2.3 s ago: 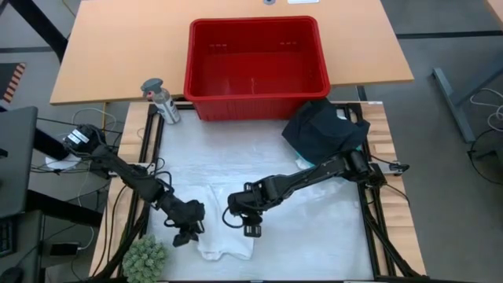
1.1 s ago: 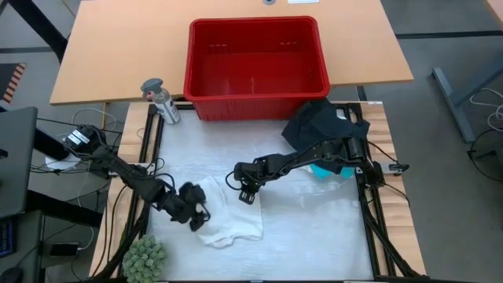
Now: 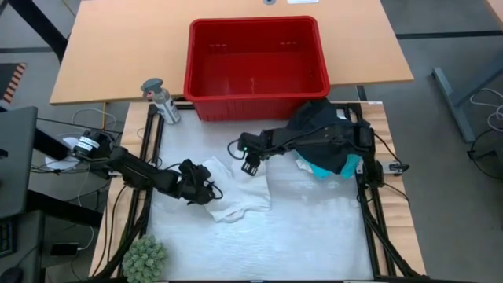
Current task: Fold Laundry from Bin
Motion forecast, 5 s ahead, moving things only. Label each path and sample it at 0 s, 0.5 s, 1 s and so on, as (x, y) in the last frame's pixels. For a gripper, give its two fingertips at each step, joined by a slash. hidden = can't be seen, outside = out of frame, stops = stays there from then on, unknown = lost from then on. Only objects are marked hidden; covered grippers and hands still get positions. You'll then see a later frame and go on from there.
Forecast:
white garment: (237, 187) (236, 185) (235, 185) (235, 186) (235, 186) (240, 190) (246, 192) stops
robot's left gripper: (207, 171)/(214, 181) (207, 168)/(215, 177) (214, 169)/(222, 178) (215, 168)/(222, 177) (213, 166)/(221, 175) (214, 169)/(221, 179) (217, 176)/(224, 185) (235, 168)/(238, 180) stops
robot's right gripper: (250, 160)/(254, 153) (235, 203)/(234, 193) (231, 226)/(230, 216) (226, 224)/(224, 214) (222, 220)/(221, 212) (240, 223)/(240, 222) (267, 227)/(267, 225) (264, 247)/(264, 244) (261, 254)/(258, 237) (263, 249)/(262, 233) (266, 244)/(265, 229)

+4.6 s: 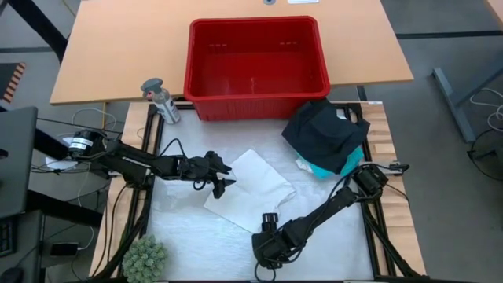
white garment: (250, 193) (250, 193) (249, 192) (252, 201) (255, 208) (255, 213) (256, 212) (257, 208) (259, 203) (263, 196) (267, 189)
robot's left gripper: (232, 170)/(236, 181) (232, 167)/(236, 179) (233, 165)/(237, 177) (238, 163)/(238, 176) (242, 173)/(241, 186) (241, 178)/(240, 188) (239, 179)/(239, 189) (238, 182)/(238, 192) stops
robot's right gripper: (263, 250)/(262, 234) (266, 243)/(265, 228) (264, 230)/(264, 229) (269, 242)/(269, 241) (274, 249)/(274, 248) (278, 256)/(278, 255) (273, 248)/(273, 247) (273, 219)/(274, 219) (285, 210)/(286, 210) (292, 199)/(293, 198) (296, 173)/(296, 173)

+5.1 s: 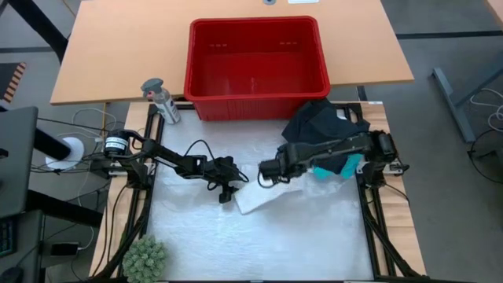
robot's right gripper: (296, 168)/(297, 168) (300, 172)/(301, 171) (303, 179)/(308, 176) (292, 173)/(298, 162) (254, 185)/(255, 174) (247, 198)/(246, 188) (247, 197)/(246, 188) (250, 196)/(249, 191) (247, 190)/(247, 190) (249, 179)/(249, 179) (247, 171)/(247, 171)

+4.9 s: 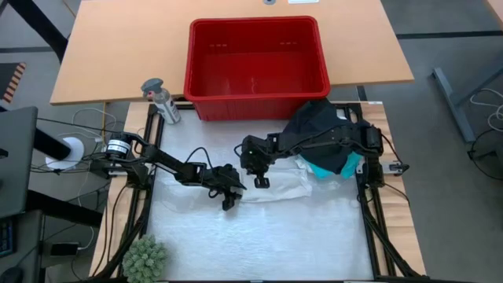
white garment: (275, 185) (275, 185) (274, 185) (271, 185) (268, 185) (267, 185) (267, 185) (266, 183) stops
robot's left gripper: (241, 188)/(243, 198) (241, 188)/(243, 198) (241, 189)/(242, 198) (233, 185)/(234, 194) (227, 174)/(230, 183) (245, 174)/(247, 184) (244, 182)/(245, 192) stops
robot's right gripper: (247, 173)/(247, 173) (246, 173)/(246, 171) (261, 168)/(261, 161) (289, 180)/(292, 174) (287, 191)/(291, 184) (289, 184)/(293, 178) (287, 180)/(291, 174) (301, 172)/(304, 166) (296, 164)/(300, 159) (275, 174)/(275, 168) (258, 201)/(256, 187)

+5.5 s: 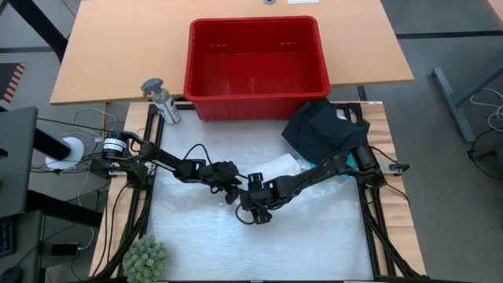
white garment: (266, 179) (266, 179) (265, 179) (265, 182) (264, 189) (265, 204) (269, 216) stops
robot's left gripper: (240, 185)/(243, 192) (240, 185)/(243, 192) (242, 186)/(245, 193) (242, 187)/(245, 194) (246, 173)/(247, 182) (250, 184)/(248, 195) (258, 197)/(254, 209) (266, 215)/(261, 224) (265, 218)/(264, 219) (261, 217)/(261, 217) (259, 219)/(259, 219)
robot's right gripper: (250, 208)/(247, 193) (250, 207)/(248, 193) (250, 201)/(250, 192) (253, 196)/(253, 196) (259, 214)/(259, 213) (269, 234)/(269, 233) (283, 241)/(282, 241) (282, 242)/(281, 242) (281, 242)/(281, 242) (276, 236)/(276, 236) (279, 230)/(279, 230)

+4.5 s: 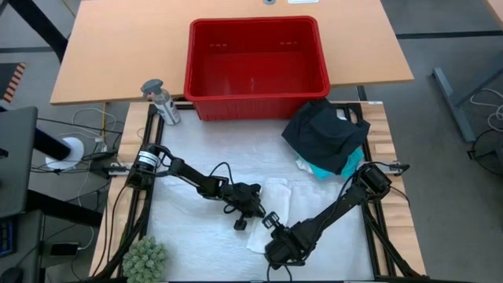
white garment: (270, 217) (271, 215) (271, 210) (271, 205) (271, 200) (271, 199) stops
robot's left gripper: (261, 217)/(261, 217) (259, 219)/(259, 219) (258, 220)/(258, 220) (257, 222)/(257, 222) (255, 222)/(255, 222) (254, 219)/(254, 219) (244, 210)/(244, 210) (244, 208)/(244, 208) (245, 206)/(245, 206) (245, 202)/(245, 202) (245, 200)/(245, 200)
robot's right gripper: (276, 236)/(276, 236) (279, 230)/(279, 230) (280, 218)/(280, 217) (279, 201)/(279, 201) (279, 193)/(279, 192) (279, 191)/(279, 190) (277, 192)/(279, 190) (281, 185)/(288, 179) (269, 196)/(275, 184) (268, 194)/(273, 182) (269, 186)/(270, 185)

